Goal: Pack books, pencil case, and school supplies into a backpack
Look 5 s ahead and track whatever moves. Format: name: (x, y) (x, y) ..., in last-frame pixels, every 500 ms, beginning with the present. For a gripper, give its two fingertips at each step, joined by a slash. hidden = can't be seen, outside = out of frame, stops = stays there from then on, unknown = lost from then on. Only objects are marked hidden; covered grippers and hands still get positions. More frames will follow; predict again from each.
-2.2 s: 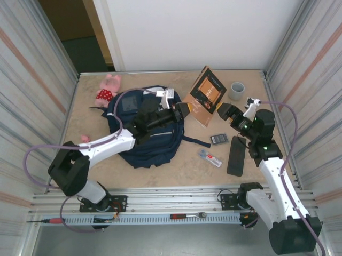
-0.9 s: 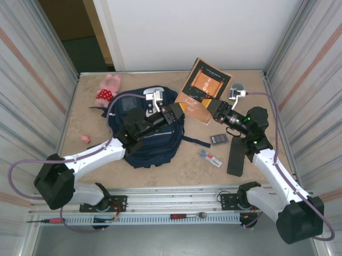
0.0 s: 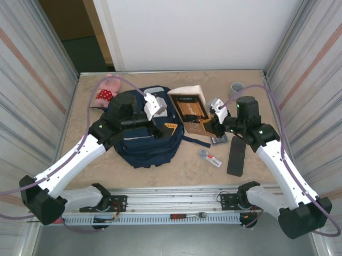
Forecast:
orange and black book: (192, 111) (183, 128) (179, 127) (178, 120) (181, 115) (190, 112) (201, 109) (201, 114) (199, 121) (195, 124) (191, 127)
navy blue backpack: (146, 126) (146, 126) (146, 126) (146, 126) (146, 126) (146, 126) (146, 126) (146, 126) (147, 126) (150, 125) (154, 123)
robot's left gripper: (167, 106)/(176, 124) (162, 114)/(165, 134) (166, 125)/(167, 127) (163, 117)/(163, 119) (165, 111)/(165, 113) (170, 108)/(171, 109) (163, 104)/(167, 111) (150, 126)/(155, 142) (151, 130)/(154, 142) (158, 119)/(159, 120) (164, 106)/(164, 107)
robot's right gripper: (201, 122)/(202, 120) (194, 138)/(195, 135) (193, 132)/(196, 121) (203, 122)/(211, 115) (208, 122)/(218, 117) (201, 124)/(207, 120) (207, 121)/(208, 121) (212, 126)/(213, 126) (208, 130)/(209, 130) (218, 131)/(219, 132) (202, 135)/(203, 136)

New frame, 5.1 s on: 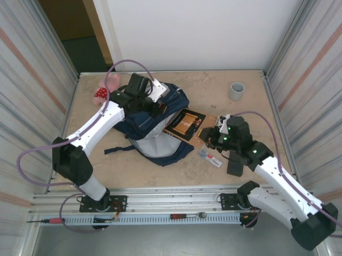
orange and black book: (190, 128) (177, 123) hidden (165, 115) hidden hidden hidden hidden hidden hidden hidden
navy blue backpack: (154, 123) (156, 122) (156, 122) (157, 122) (158, 123) (160, 124) (160, 124) (160, 124) (160, 121) (162, 115) (163, 113)
robot's left gripper: (164, 106)/(164, 106) (164, 101)/(165, 101) (165, 102)/(165, 102) (161, 102)/(162, 102) (166, 110)/(166, 111) (172, 131)/(177, 136) (140, 113)/(152, 115) (124, 126)/(137, 123) (122, 133)/(131, 128) (131, 132)/(140, 131) (128, 135)/(137, 134)
robot's right gripper: (198, 135)/(199, 136) (179, 130)/(180, 132) (163, 119)/(164, 120) (165, 125)/(172, 133) (184, 128)/(194, 134) (196, 126)/(208, 127) (168, 147)/(176, 133) (160, 163)/(162, 146) (162, 151)/(162, 151) (174, 131)/(174, 131) (175, 127)/(175, 127)

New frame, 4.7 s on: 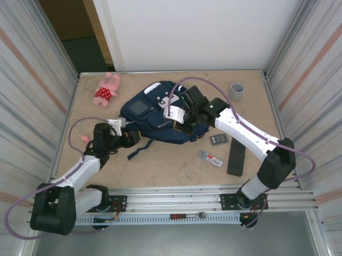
robot's left gripper: (131, 133)/(140, 133) (129, 138)/(137, 136) (138, 137)/(140, 137) (151, 137)/(151, 137) (137, 129)/(144, 130) (124, 131)/(133, 129) (125, 135)/(134, 132) (140, 133)/(149, 134) (143, 124)/(150, 127) (150, 126)/(151, 126) (166, 136)/(166, 136)
robot's right gripper: (175, 126)/(175, 126) (175, 126)/(175, 126) (174, 126)/(174, 126) (171, 125)/(171, 125) (173, 125)/(173, 125) (165, 150)/(166, 135) (167, 139)/(168, 135) (175, 121)/(175, 120) (176, 127)/(176, 127) (176, 126)/(176, 125) (172, 129)/(172, 129)

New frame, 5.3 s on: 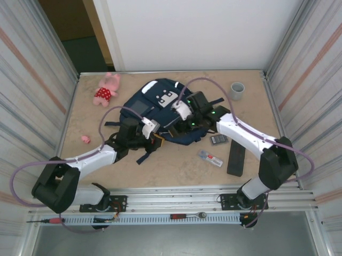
robot's left gripper: (164, 139)/(164, 139) (159, 147)/(160, 147) (173, 154)/(173, 154) (167, 142)/(172, 151) (157, 131)/(162, 145) (160, 127)/(164, 143) (162, 135)/(162, 136) (168, 141)/(168, 141) stops
robot's right gripper: (170, 131)/(179, 123) (183, 138)/(193, 144) (179, 138)/(181, 140) (180, 133)/(181, 133) (182, 131)/(183, 132) (185, 131)/(185, 131) (187, 132)/(188, 132) (188, 133)/(198, 135) (179, 142)/(191, 144) (185, 139)/(191, 140) (189, 139)/(190, 139)

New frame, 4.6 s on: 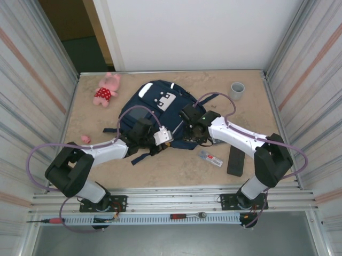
navy blue backpack: (162, 115) (162, 115) (163, 116) (166, 115) (169, 114) (171, 115) (173, 116) (169, 117) (165, 118) stops
robot's left gripper: (169, 142)/(169, 143) (169, 142)/(169, 142) (168, 140)/(168, 143) (139, 130)/(148, 130) (140, 129)/(148, 125) (141, 117)/(148, 113) (148, 146)/(154, 140) (155, 143)/(155, 143) (139, 141)/(140, 140) (151, 146)/(159, 139) (159, 142)/(160, 142)
robot's right gripper: (188, 139)/(193, 140) (190, 138)/(191, 138) (202, 138)/(203, 138) (194, 144)/(195, 144) (180, 151)/(181, 151) (161, 149)/(162, 149) (160, 148)/(160, 148) (162, 148)/(163, 148) (179, 145)/(180, 146) (176, 146)/(177, 146) (176, 145)/(177, 145)

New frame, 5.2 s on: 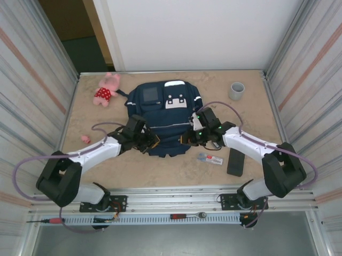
robot's left gripper: (157, 140)/(157, 140) (146, 140)/(146, 140) (145, 145)/(145, 145) (144, 145)/(144, 145) (141, 149)/(147, 145) (143, 147)/(150, 142) (141, 139)/(150, 137) (151, 119)/(159, 130) (158, 124)/(160, 138) (163, 128)/(163, 128) (161, 111)/(161, 112)
robot's right gripper: (182, 142)/(182, 142) (199, 130)/(199, 130) (199, 121)/(199, 122) (200, 120)/(200, 121) (199, 116)/(206, 119) (179, 137)/(189, 143) (181, 143)/(181, 143) (174, 138)/(174, 138) (173, 137)/(173, 137) (175, 137)/(177, 137) (168, 137)/(179, 136)

